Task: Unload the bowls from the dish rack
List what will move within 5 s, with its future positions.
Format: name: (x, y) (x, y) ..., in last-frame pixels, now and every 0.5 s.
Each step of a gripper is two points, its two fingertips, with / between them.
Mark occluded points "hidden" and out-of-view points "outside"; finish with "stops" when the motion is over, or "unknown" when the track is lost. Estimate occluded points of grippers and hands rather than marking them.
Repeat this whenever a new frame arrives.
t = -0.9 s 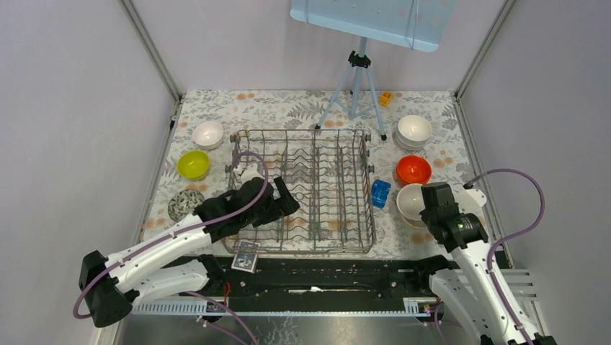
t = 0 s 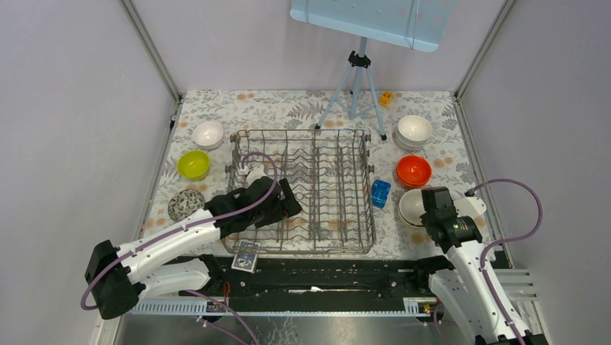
robot's right gripper: (432, 221)/(432, 221) (431, 217)/(431, 217) (430, 217)/(430, 217) (429, 221)/(429, 221) (427, 218)/(429, 222) (430, 202)/(437, 211) (430, 209)/(434, 214) (433, 212)/(436, 216) (434, 214)/(436, 216) (430, 208)/(439, 218) (427, 199)/(441, 214)

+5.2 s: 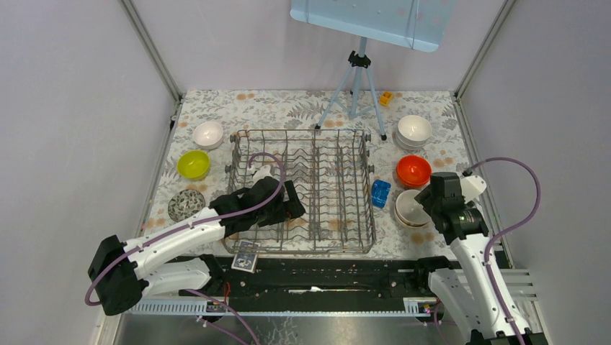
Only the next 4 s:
robot's left gripper: (279, 217)/(304, 210) (277, 213)/(303, 208) (262, 182)/(290, 179) (241, 164)/(272, 166) (243, 178)/(273, 174) (238, 171)/(270, 164) (227, 138)/(262, 136) (214, 132)/(249, 129) (211, 132)/(245, 127)
robot's right gripper: (425, 196)/(440, 211) (405, 189)/(423, 201) (390, 153)/(412, 162) (316, 157)/(345, 147) (355, 177)/(385, 171) (360, 171)/(391, 169) (352, 138)/(385, 127) (343, 135)/(376, 127) (361, 130)/(392, 123)

